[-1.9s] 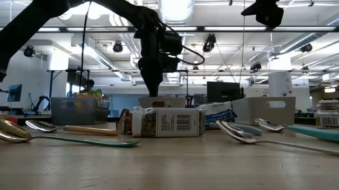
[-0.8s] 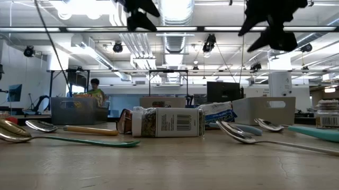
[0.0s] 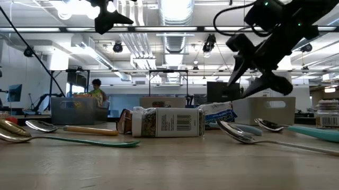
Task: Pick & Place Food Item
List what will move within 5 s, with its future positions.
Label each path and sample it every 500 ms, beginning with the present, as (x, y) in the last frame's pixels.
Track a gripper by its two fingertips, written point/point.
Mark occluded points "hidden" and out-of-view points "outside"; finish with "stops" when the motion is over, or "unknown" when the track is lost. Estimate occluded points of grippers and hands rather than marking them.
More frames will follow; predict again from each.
silver spoon: (281, 125) (281, 125) (281, 125) (281, 125) (281, 125) (279, 120) (275, 107) (271, 94) (266, 88) (261, 84) (258, 89)
robot's right gripper: (228, 88)/(240, 98) (223, 97)/(235, 107) (230, 98)/(240, 109) (263, 88)/(274, 91) (282, 114)/(292, 114) (283, 131)/(293, 129) (283, 130)/(283, 130) (273, 105)/(273, 105) (257, 68)/(257, 68) (250, 70)/(250, 70) (253, 90)/(253, 90)

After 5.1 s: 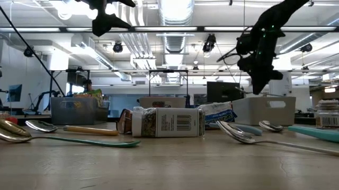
silver spoon: (258, 93) (266, 104) hidden hidden hidden hidden hidden hidden hidden hidden hidden
gray plastic bin: (264, 111) (268, 111) (271, 110) stops
robot's right gripper: (255, 94)/(255, 94) (260, 105)/(260, 105) (262, 118)/(262, 118) (262, 119)/(262, 119) (263, 119)/(267, 119) (264, 117)/(271, 118) (266, 90)/(274, 93) (275, 62)/(278, 69) (300, 51)/(297, 60) (330, 71)/outside (331, 83)/outside

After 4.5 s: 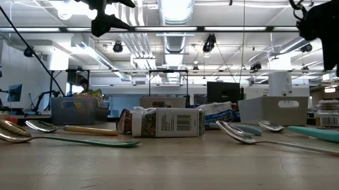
small clear spice jar: (328, 114) (328, 114) (328, 114) (328, 114) (328, 114) (327, 114) (324, 114) (318, 114) (313, 114) stops
robot's right gripper: (330, 71)/outside (331, 83)/outside (326, 98)/outside (323, 106)/outside (316, 108)/(338, 108) (324, 114)/outside (324, 115)/(336, 114) (328, 115)/(335, 114) (318, 115)/(327, 115) (309, 101)/(328, 101) (300, 98)/(316, 96)

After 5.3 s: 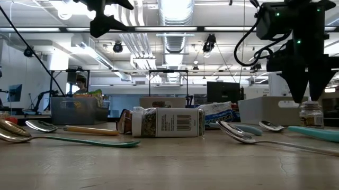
small clear spice jar: (311, 115) (312, 115) (312, 115) (312, 115) (293, 91) (260, 47) (224, 7) (212, 5) hidden hidden hidden
robot's left gripper: (128, 30)/(132, 9) (128, 30)/(132, 10) (128, 30)/(132, 10) (128, 30)/(132, 10) (128, 30)/(132, 10) (138, 21)/(140, 0) (163, 10)/outside (176, 11)/outside (179, 4)/outside (178, 2)/outside outside
robot's right gripper: (299, 103)/(315, 100) (302, 114)/(318, 113) (305, 117)/(322, 115) (307, 117)/(318, 115) (294, 101)/(302, 102) (255, 40)/(260, 50) outside/(230, 15) outside/(202, 2) outside outside outside

